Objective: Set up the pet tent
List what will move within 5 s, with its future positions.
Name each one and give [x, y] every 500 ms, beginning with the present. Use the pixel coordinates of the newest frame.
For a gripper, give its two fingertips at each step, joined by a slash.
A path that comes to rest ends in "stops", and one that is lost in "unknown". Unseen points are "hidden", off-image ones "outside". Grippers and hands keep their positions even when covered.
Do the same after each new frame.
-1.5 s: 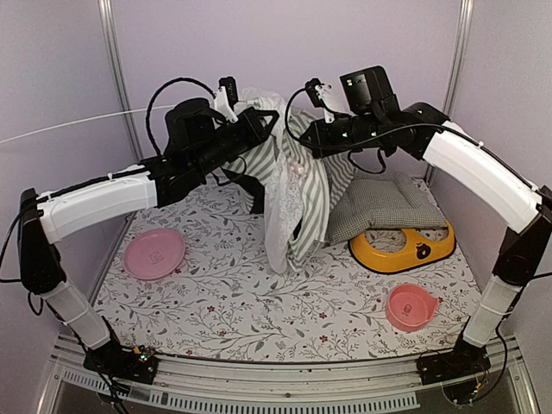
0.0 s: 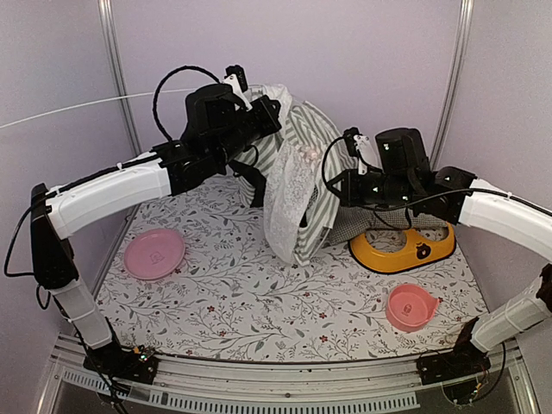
striped pet tent: [295, 169] [325, 149] [341, 142] [334, 150] [334, 152] [335, 156] stops
thin white tent pole: [147, 94] [197, 104] [229, 119] [224, 146] [234, 156] [240, 166] [247, 175] stops
robot's left gripper: [275, 105]/[276, 104] [283, 104]/[306, 94] [249, 84]/[277, 75] [175, 77]/[204, 76] [210, 169]/[230, 178] [221, 195]/[223, 196] [237, 203]/[238, 203] [241, 201]/[242, 201] [242, 203]/[243, 203] [238, 205]/[239, 205] [238, 205]/[239, 205]
robot's right gripper: [330, 185]/[331, 185] [367, 148]/[367, 148] [383, 139]/[384, 138] [382, 140]/[382, 139] [381, 138]/[382, 138] [379, 137]/[383, 133] [343, 120]/[369, 103] [320, 96]/[343, 88] [311, 111]/[322, 108] [320, 117]/[320, 117] [349, 153]/[349, 153]

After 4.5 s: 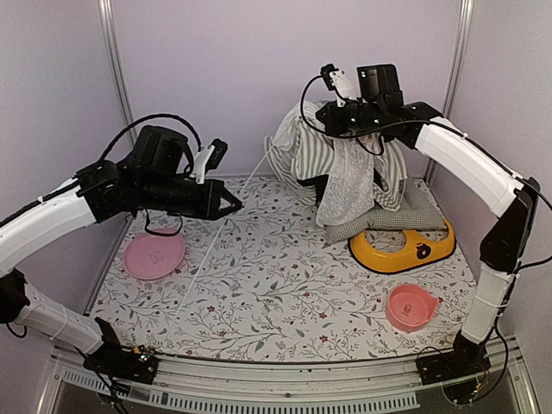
striped pet tent: [336, 160] [334, 159] [333, 159] [333, 159] [333, 159] [331, 160] [329, 162] [329, 162] [328, 162] stops
thin white tent pole: [254, 173] [250, 175] [250, 176] [251, 179] [251, 179] [251, 179] [251, 180] [252, 182] [252, 183] [253, 184] [255, 191]
robot's left gripper: [238, 205]/[240, 205] [238, 205]/[239, 205] [239, 206]/[240, 205] [240, 207]/[241, 207] [240, 206]/[241, 206] [240, 204]/[241, 204] [242, 204]/[243, 204] [245, 203]/[246, 203] [246, 204]/[247, 204] [247, 204]/[248, 204] [251, 203]/[252, 203]
robot's right gripper: [318, 115]/[318, 115] [349, 150]/[349, 150] [331, 143]/[352, 136] [289, 138]/[304, 128] [318, 133]/[318, 133] [344, 174]/[345, 173] [319, 157]/[336, 150] [293, 144]/[309, 134] [293, 125]/[308, 117] [294, 127]/[307, 120] [293, 125]/[294, 125]

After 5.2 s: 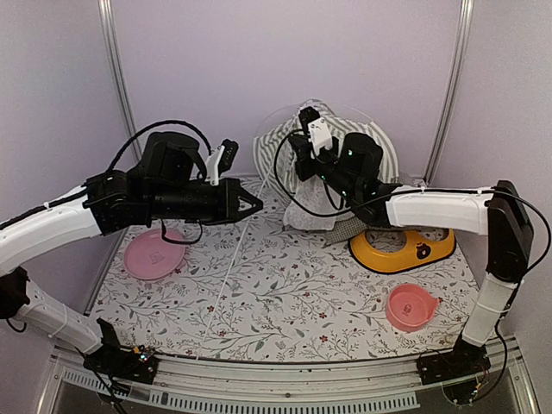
striped pet tent: [324, 165] [312, 178] [314, 178] [316, 175] [318, 173] [320, 173] [320, 172] [314, 171] stops
thin white tent pole: [256, 197] [272, 200] [276, 192] [281, 190] [284, 190] [286, 190] [287, 190] [284, 190] stops
robot's left gripper: [259, 203]/[260, 203] [275, 189]/[276, 188] [279, 189]/[280, 189] [283, 185]/[284, 184] [287, 184]/[288, 184] [290, 185]/[291, 185] [292, 183]/[293, 183] [275, 200]/[286, 199] [258, 217]/[274, 223] [277, 207]/[292, 214] [283, 201]/[294, 205]
robot's right gripper: [287, 140]/[288, 140] [273, 194]/[274, 193] [275, 216]/[284, 206] [284, 252]/[292, 238] [278, 286]/[283, 284] [274, 293]/[277, 293] [275, 302]/[277, 302] [281, 293]/[281, 293] [276, 280]/[276, 280] stops

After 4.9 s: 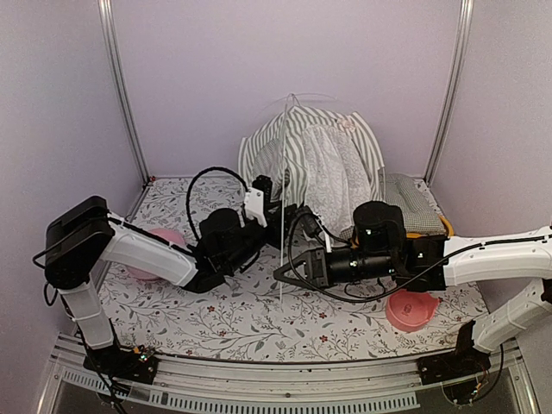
striped pet tent: [311, 169] [311, 169] [304, 172] [297, 174] [292, 176] [292, 174] stops
thin white tent pole: [284, 186] [284, 186] [278, 175] [272, 163] [267, 155] [266, 152] [266, 150] stops
robot's left gripper: [283, 201]/[294, 205] [288, 203]/[289, 204] [276, 225]/[277, 226] [270, 245]/[271, 246] [269, 250]/[270, 251] stops
robot's right gripper: [275, 276]/[275, 276] [276, 276]/[276, 276] [272, 257]/[272, 257] [262, 234]/[262, 234] [256, 219]/[257, 219] [257, 210]/[257, 210] [255, 207]/[255, 207] [257, 205]/[258, 205] stops

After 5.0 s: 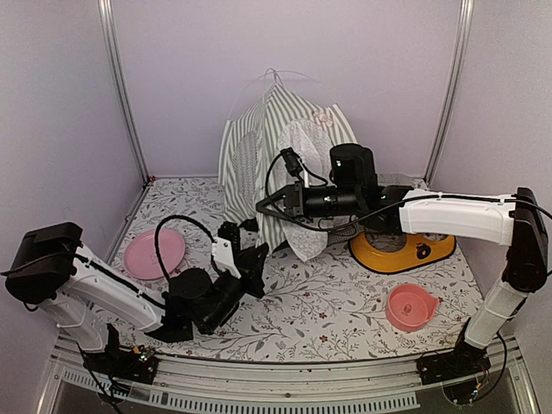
striped pet tent: [288, 172] [287, 172] [288, 172] [290, 174] [295, 177] [298, 178] [299, 179] [299, 180] [299, 182] [301, 180] [305, 174]
thin white tent pole: [262, 149] [259, 149] [262, 149] [265, 152] [273, 154] [280, 154] [283, 154] [282, 156] [282, 158] [284, 154] [289, 146]
robot's left gripper: [266, 249]/[267, 250] [266, 249]/[268, 250] [267, 250]/[268, 250] [266, 252]/[268, 253] [268, 260]/[269, 260] [270, 262]/[271, 262] [270, 262]/[272, 262] [270, 264]/[271, 265] [270, 267]/[272, 267] [264, 263]/[273, 268] [226, 239]/[240, 242]
robot's right gripper: [260, 203]/[260, 203] [258, 203]/[258, 203] [258, 203]/[258, 203] [259, 209]/[259, 209] [259, 219]/[259, 219] [264, 221]/[264, 221] [268, 220]/[268, 220] [265, 225]/[265, 225] [263, 230]/[263, 230] [266, 226]/[266, 226] [268, 218]/[268, 218]

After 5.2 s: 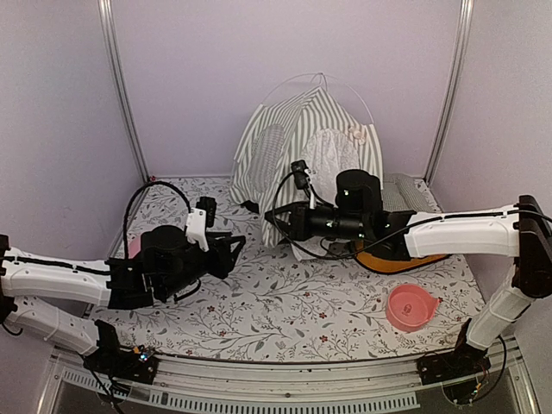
striped pet tent: [307, 171] [303, 177] [287, 215] [286, 216] [278, 212] [261, 198] [256, 177] [252, 158] [264, 162] [266, 164] [259, 167]
thin white tent pole: [292, 141] [282, 147] [247, 179] [244, 179] [230, 174] [211, 160] [216, 144] [222, 130] [241, 135] [265, 131] [288, 124]
robot's left gripper: [230, 235]/[244, 239] [216, 222]/[239, 229] [206, 181]/[231, 185] [222, 194]/[244, 201] [227, 193]/[228, 193] [203, 178]/[204, 179] [201, 158]/[203, 158] [227, 130]/[228, 129] [242, 133]/[244, 132] [231, 130]/[247, 124] [162, 166]/[177, 161]
robot's right gripper: [268, 215]/[268, 215] [260, 218]/[263, 217] [260, 207]/[279, 200] [324, 161]/[348, 158] [331, 171]/[356, 168] [318, 182]/[342, 178] [302, 182]/[324, 177] [260, 198]/[285, 188] [251, 177]/[268, 172] [281, 159]/[281, 159] [308, 143]/[308, 143]

